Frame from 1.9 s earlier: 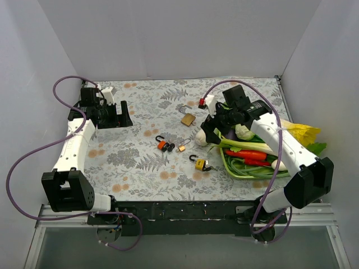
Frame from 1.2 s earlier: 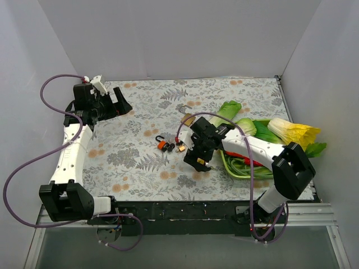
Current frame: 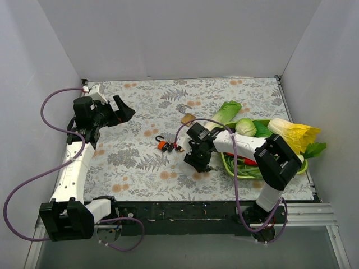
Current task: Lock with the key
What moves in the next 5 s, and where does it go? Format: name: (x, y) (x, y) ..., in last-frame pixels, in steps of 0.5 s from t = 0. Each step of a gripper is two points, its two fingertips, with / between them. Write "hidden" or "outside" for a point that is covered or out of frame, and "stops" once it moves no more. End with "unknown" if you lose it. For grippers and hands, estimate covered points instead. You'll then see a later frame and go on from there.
yellow padlock: (200, 163) (181, 156) (177, 162) (177, 162) (178, 162) (183, 159) (189, 153) (191, 149) stops
robot's left gripper: (118, 115)/(134, 110) (127, 130)/(142, 138) (152, 145)/(153, 165) (170, 155)/(168, 167) (172, 159)/(172, 161) (174, 160)/(174, 162) (180, 151)/(181, 153) (183, 149)/(183, 151) (184, 148)/(184, 150) (180, 144)/(182, 154) (179, 147)/(180, 157)
robot's right gripper: (198, 171)/(201, 162) (182, 162)/(182, 153) (181, 169)/(179, 161) (180, 167)/(179, 161) (181, 168)/(179, 161) (193, 154)/(192, 141) (197, 158)/(196, 140) (192, 157)/(191, 144) (192, 156)/(191, 149) stops

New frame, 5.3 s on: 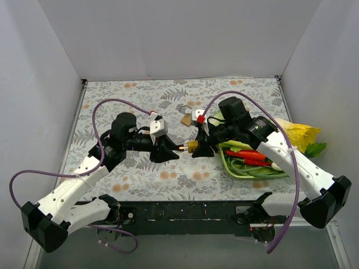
yellow padlock: (191, 147) (192, 146) (192, 146) (190, 148) (186, 146) (184, 144) (186, 139) (186, 135) (185, 133) (183, 136) (178, 144)
robot's left gripper: (179, 149)/(180, 157) (181, 151)/(181, 152) (183, 151)/(183, 152) (184, 153)/(184, 155) (185, 155)/(185, 156) (188, 155)/(188, 156) (178, 143)/(181, 155) (184, 139)/(186, 149) (186, 139)/(187, 144) (186, 139)/(186, 140) (169, 147)/(169, 148)
robot's right gripper: (191, 155)/(191, 148) (191, 155)/(190, 148) (191, 155)/(191, 148) (188, 157)/(188, 151) (186, 156)/(185, 150) (178, 151)/(177, 144) (185, 142)/(185, 137) (184, 140)/(183, 135) (182, 139)/(181, 133) (181, 137)/(180, 132) (190, 131)/(190, 118)

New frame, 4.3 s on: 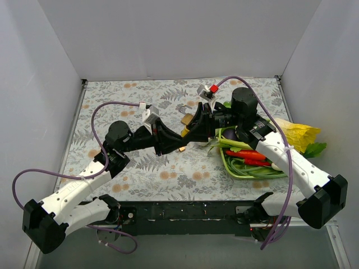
yellow padlock: (185, 133) (180, 141) (175, 148) (173, 152) (172, 152) (170, 151) (165, 148) (149, 127) (147, 126) (151, 135) (156, 145)
small silver keys: hidden hidden (183, 149) (183, 149) hidden hidden (191, 139) (191, 164) (193, 164) (195, 164) (196, 164)
robot's left gripper: (186, 139)/(187, 142) (175, 137)/(175, 138) (168, 156)/(168, 158) (168, 156)/(169, 157) (168, 156)/(168, 157) (167, 156)/(167, 158) (161, 155)/(162, 156) (146, 134)/(147, 134) (145, 133)/(146, 133) (146, 144)/(146, 144) (152, 149)/(152, 151)
robot's right gripper: (181, 139)/(180, 133) (184, 139)/(183, 126) (189, 140)/(189, 132) (182, 151)/(181, 145) (179, 150)/(179, 148) (180, 148)/(180, 148) (193, 137)/(193, 137) (191, 164)/(191, 164) (194, 163)/(194, 163) (193, 165)/(196, 157) (185, 146)/(186, 134)

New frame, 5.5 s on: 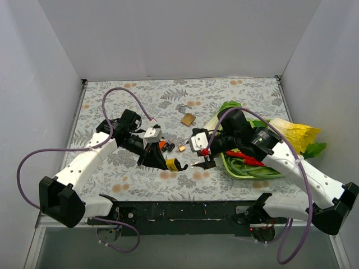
yellow padlock: (173, 165) (177, 168) (179, 171) (181, 173) (183, 174) (183, 176) (184, 178) (184, 179) (185, 180) (185, 180) hidden
robot's left gripper: (167, 167)/(167, 168) (172, 170)/(171, 171) (175, 173)/(174, 174) (177, 175)/(176, 176) (179, 175)/(178, 176) (179, 177)/(179, 178) (180, 179)/(179, 180) stops
robot's right gripper: (192, 165)/(186, 144) (189, 180)/(179, 159) (192, 179)/(182, 160) (192, 178)/(184, 165) (190, 179)/(185, 170) (191, 180)/(185, 172) (191, 182)/(186, 174) stops

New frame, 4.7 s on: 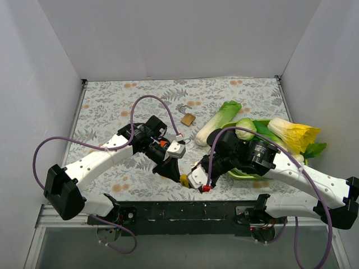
yellow padlock: (185, 180) hidden hidden hidden hidden hidden hidden (184, 158) (183, 161) stops
robot's left gripper: (180, 180)/(179, 181) (178, 181)/(177, 182) (181, 171)/(181, 171) (181, 168)/(182, 168) (181, 169)/(181, 169) (175, 167)/(177, 166) (138, 127)/(150, 125) (121, 114)/(137, 109) (121, 112)/(137, 107) (123, 116)/(139, 111) (127, 118)/(143, 117)
robot's right gripper: (191, 182)/(188, 177) (195, 181)/(187, 164) (192, 176)/(186, 154) (188, 177)/(183, 157) (188, 176)/(183, 159) (186, 172)/(183, 161) (183, 158)/(189, 151) (177, 160)/(186, 158) (178, 163)/(187, 162) stops

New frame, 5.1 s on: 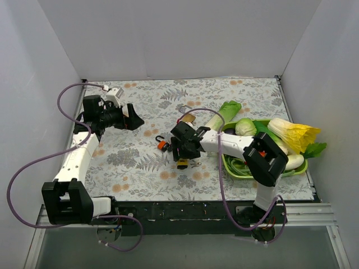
orange padlock: (162, 143) (162, 143) (162, 143) (162, 143) (162, 142) hidden hidden hidden hidden (175, 126) (173, 129)
robot's left gripper: (129, 118)/(144, 121) (144, 120)/(146, 135) (166, 138)/(160, 152) (166, 142)/(160, 154) (165, 142)/(163, 148) (164, 128)/(162, 137) (167, 128)/(166, 138) (170, 127)/(169, 136) (171, 123)/(171, 138) (153, 113)/(160, 135) (158, 124)/(160, 136)
robot's right gripper: (176, 159)/(190, 157) (177, 137)/(192, 130) (192, 132)/(203, 126) (194, 136)/(203, 132) (193, 133)/(202, 131) (181, 128)/(188, 125) (168, 131)/(174, 127) (167, 132)/(170, 131) (169, 133)/(170, 132) (178, 128)/(179, 128) (179, 129)/(179, 127)

